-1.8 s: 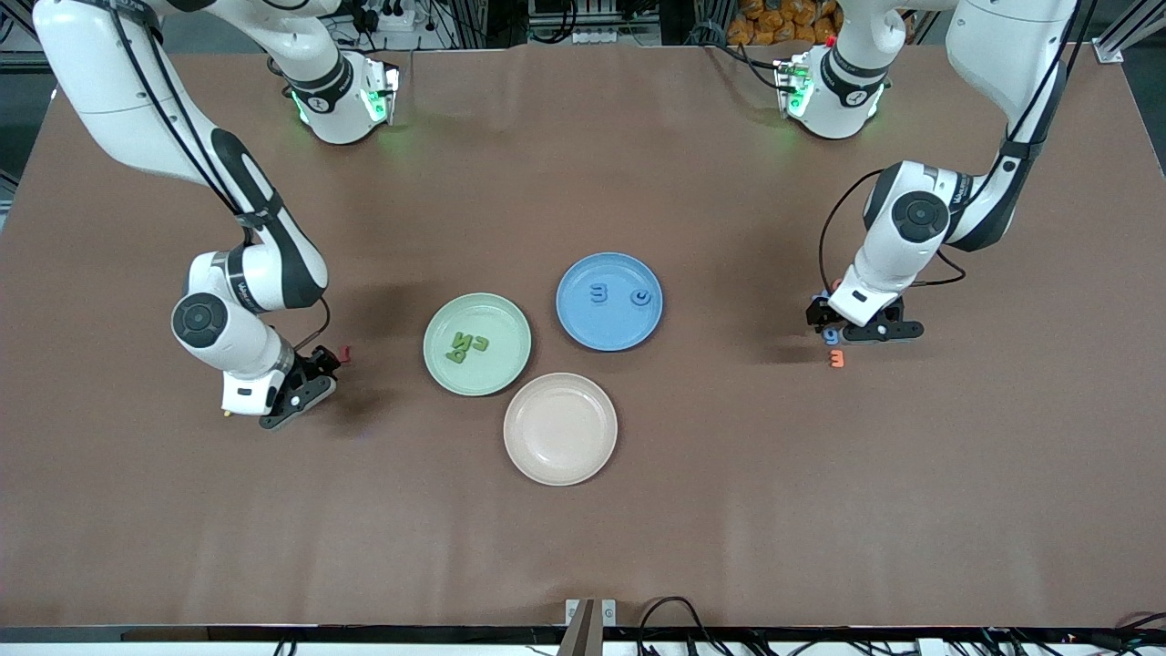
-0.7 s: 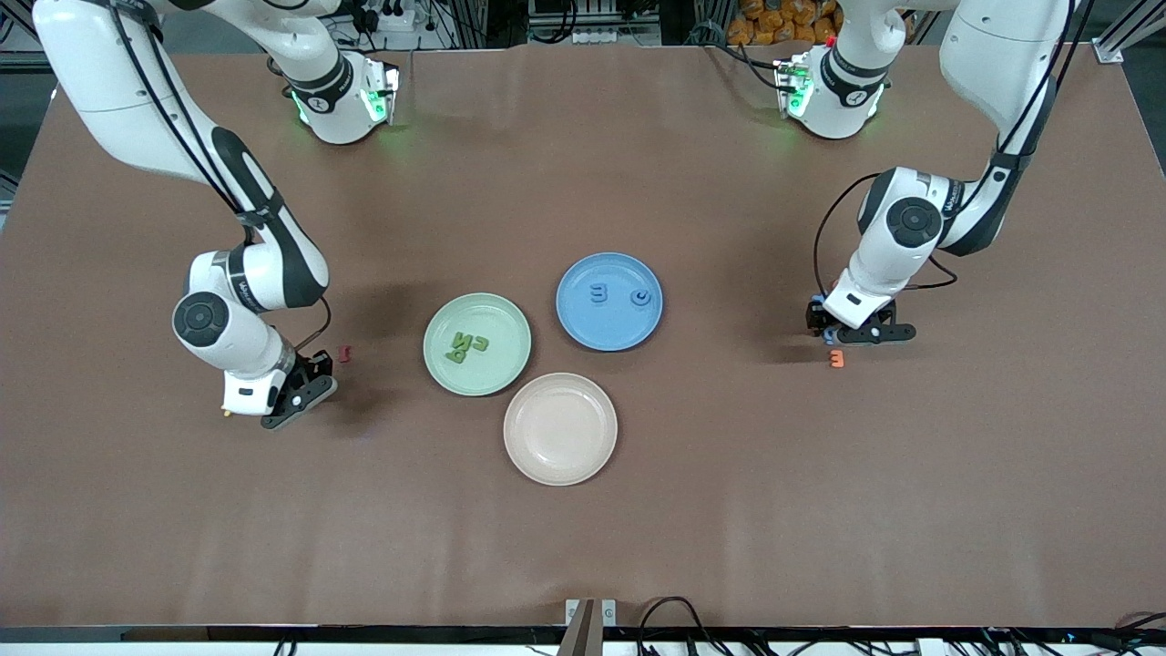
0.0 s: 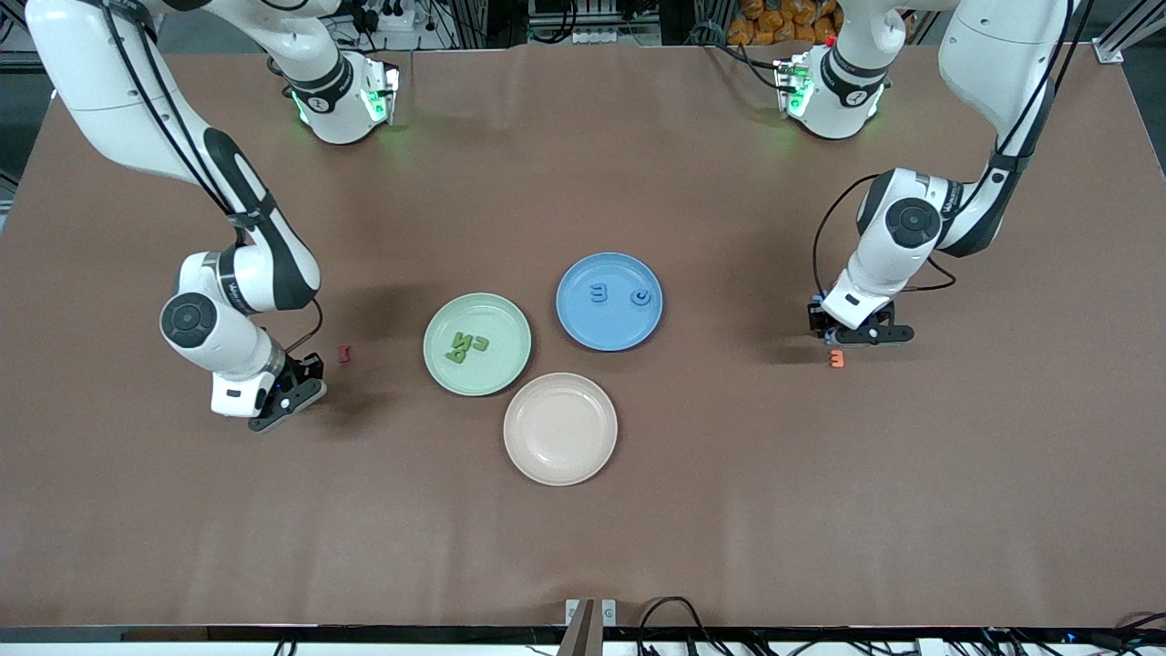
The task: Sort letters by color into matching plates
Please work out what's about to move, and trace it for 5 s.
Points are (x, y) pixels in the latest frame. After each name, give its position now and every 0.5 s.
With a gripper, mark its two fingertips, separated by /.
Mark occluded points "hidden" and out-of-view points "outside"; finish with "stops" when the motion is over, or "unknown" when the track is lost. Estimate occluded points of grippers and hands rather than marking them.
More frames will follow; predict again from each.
rounded blue letter: (831, 335) (831, 335) (831, 335) (795, 337) (759, 338) (722, 336) (694, 331) (672, 327) (650, 324) (624, 321) (618, 330)
robot's left gripper: (820, 335)/(844, 334) (824, 337)/(838, 336) (824, 337)/(838, 336) (797, 337)/(810, 336) (760, 340)/(774, 340) (712, 332)/(725, 332) (677, 328)/(689, 327) (662, 327)/(675, 325) (641, 323)/(654, 321) (613, 318)/(626, 315) (595, 324)/(632, 311)
robot's right gripper: (300, 401)/(312, 392) (286, 397)/(300, 391) (314, 391)/(328, 389) (358, 382)/(372, 382) (412, 363)/(426, 364) (446, 346)/(461, 348) (434, 343)/(471, 349) (398, 355)/(446, 359) (314, 386)/(364, 385) (242, 399)/(294, 397) (212, 401)/(265, 401)

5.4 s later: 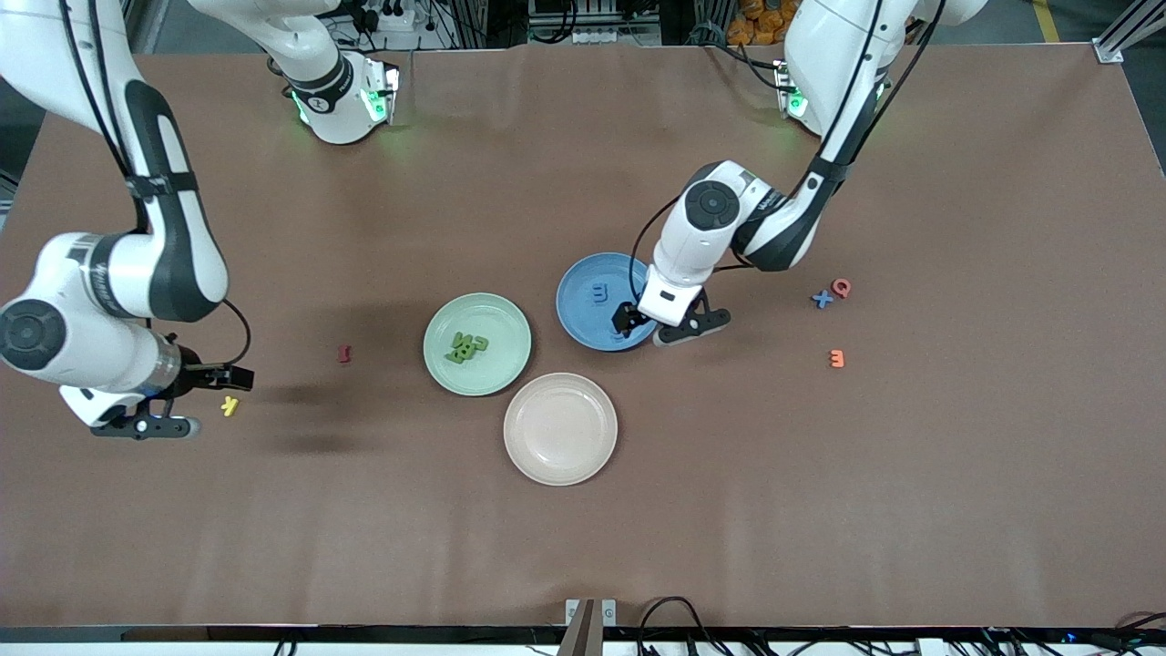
robot's left gripper: (625, 334)/(668, 321) (675, 329)/(723, 325) (708, 315)/(757, 321) (728, 298)/(776, 308) (744, 292)/(790, 307) (759, 288)/(802, 310) (779, 287)/(817, 316) (790, 289)/(825, 320) (789, 282)/(823, 312) (810, 284)/(842, 314) (815, 289)/(840, 312)
robot's right gripper: (190, 384)/(245, 385) (144, 334)/(205, 336) (78, 286)/(146, 288) (25, 257)/(99, 262) (43, 252)/(113, 257) (41, 252)/(113, 258) (39, 253)/(111, 259) (32, 261)/(106, 266) stops

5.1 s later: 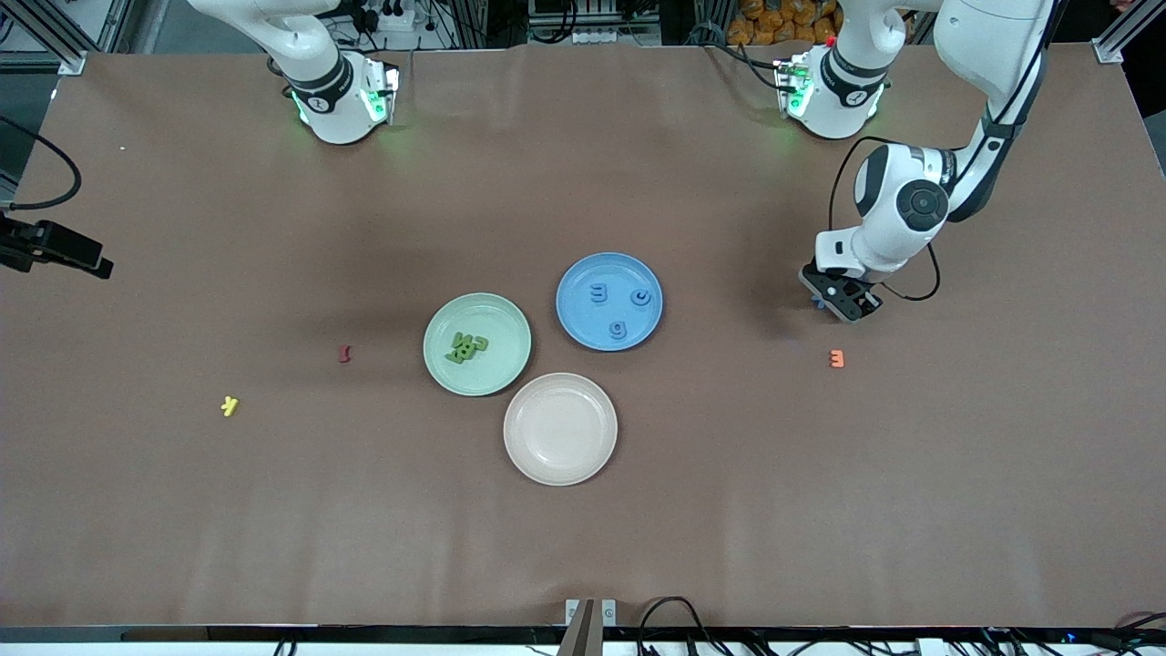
blue letter X: (822, 301) (822, 303) (822, 306) (819, 309) (803, 317) (783, 314) hidden hidden hidden hidden hidden
robot's left gripper: (815, 289)/(840, 312) (816, 293)/(837, 312) (819, 300)/(830, 309) (817, 303)/(827, 312) (800, 311)/(811, 321) (777, 311)/(789, 320) (753, 306)/(765, 314) (730, 298)/(742, 305) (711, 295)/(724, 301) (688, 298)/(702, 304) (663, 301)/(677, 306)

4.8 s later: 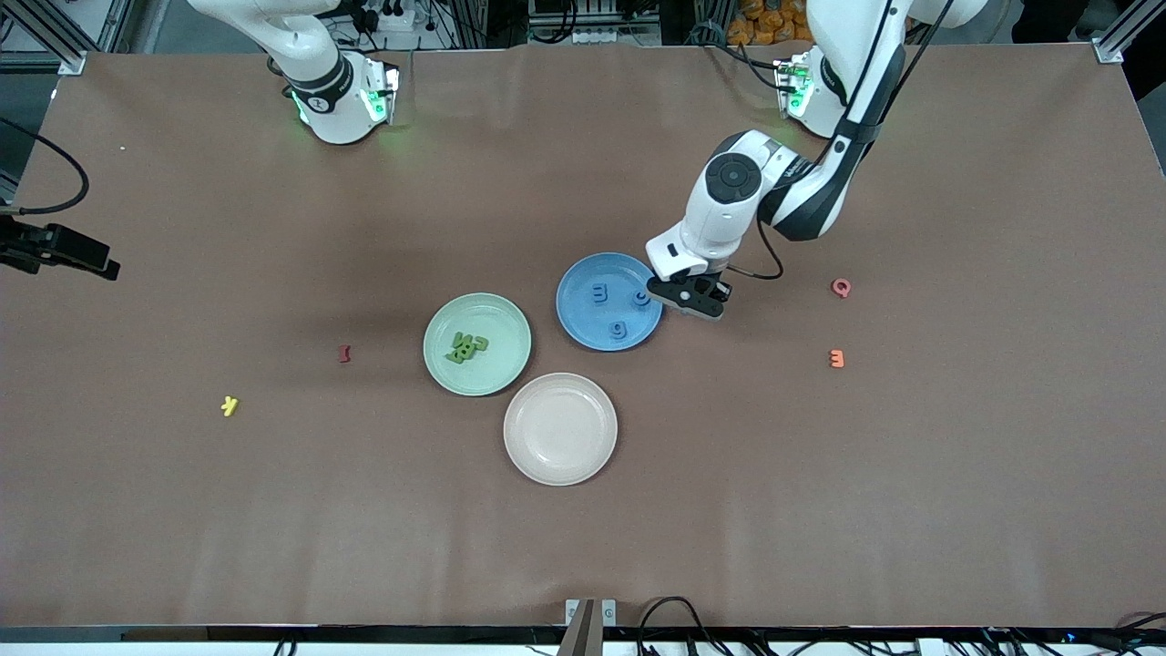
robot's left gripper: (674, 301)/(688, 307) (650, 303)/(663, 307) (631, 306)/(647, 310) (617, 296)/(659, 307) (650, 296)/(703, 304) (714, 306)/(772, 309) (782, 316)/(843, 313) (845, 321)/(907, 311) (877, 315)/(939, 303) (905, 301)/(971, 290) (928, 294)/(994, 282)

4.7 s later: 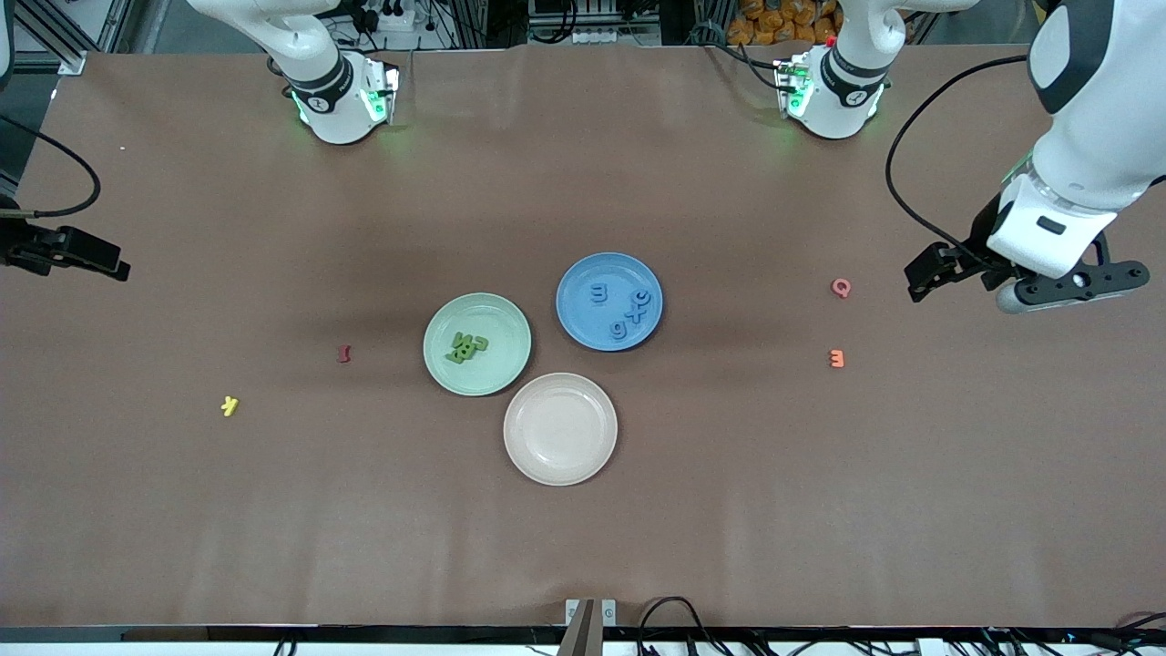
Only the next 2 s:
robot's left gripper: (916, 297)/(983, 286) (935, 287)/(1003, 274) (952, 274)/(1023, 262) (961, 253)/(1035, 245) (970, 244)/(1047, 242)

